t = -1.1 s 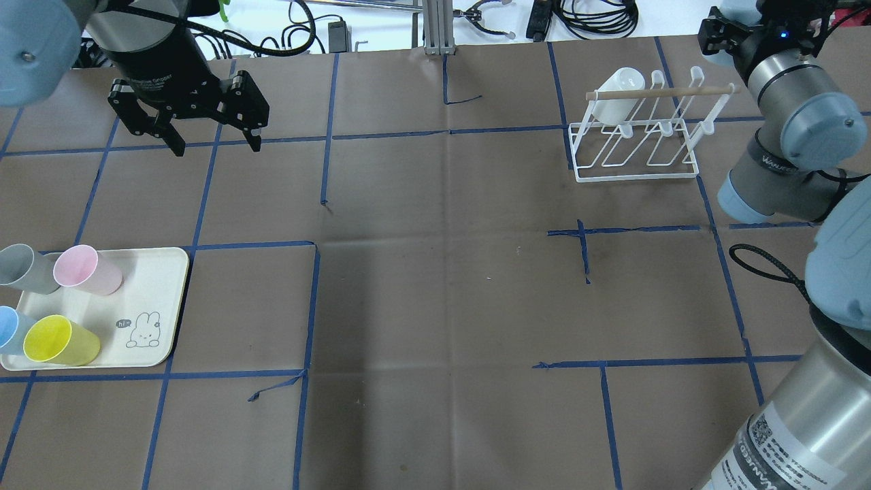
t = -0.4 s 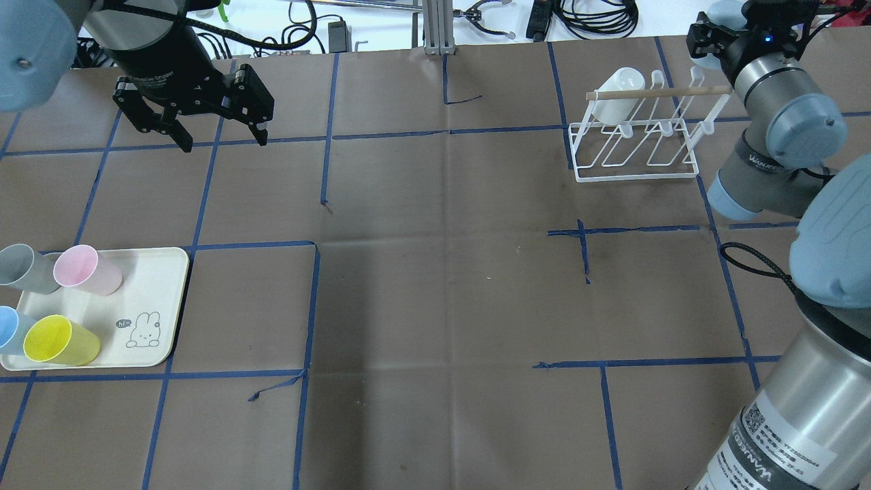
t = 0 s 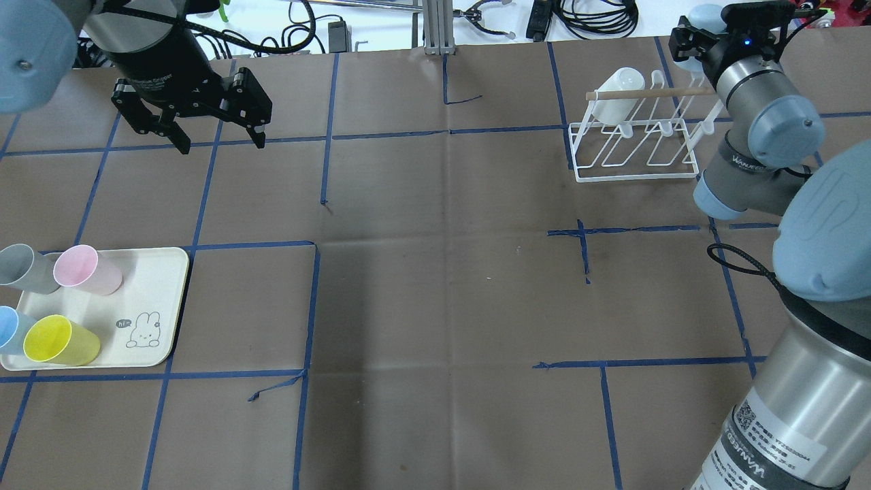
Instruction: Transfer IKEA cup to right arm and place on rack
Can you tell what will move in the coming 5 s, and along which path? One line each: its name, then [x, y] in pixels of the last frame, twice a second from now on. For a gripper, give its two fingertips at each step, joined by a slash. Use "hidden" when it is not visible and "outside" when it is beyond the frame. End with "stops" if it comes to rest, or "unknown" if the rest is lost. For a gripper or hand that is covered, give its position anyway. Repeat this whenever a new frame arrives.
light blue cup: [701, 34] [694, 45] [687, 68] [682, 90] [682, 90] [682, 90] [682, 90] [682, 90] [682, 90] hidden hidden
robot's right gripper: [684, 21]/[723, 18] [678, 32]/[715, 30] [676, 39]/[714, 37] [676, 40]/[719, 38] [678, 32]/[731, 29] [696, 0]/outside [701, 28]/[762, 31] [674, 100]/[736, 105] [633, 154]/[696, 159] [611, 191]/[681, 190] [613, 209]/[694, 212]

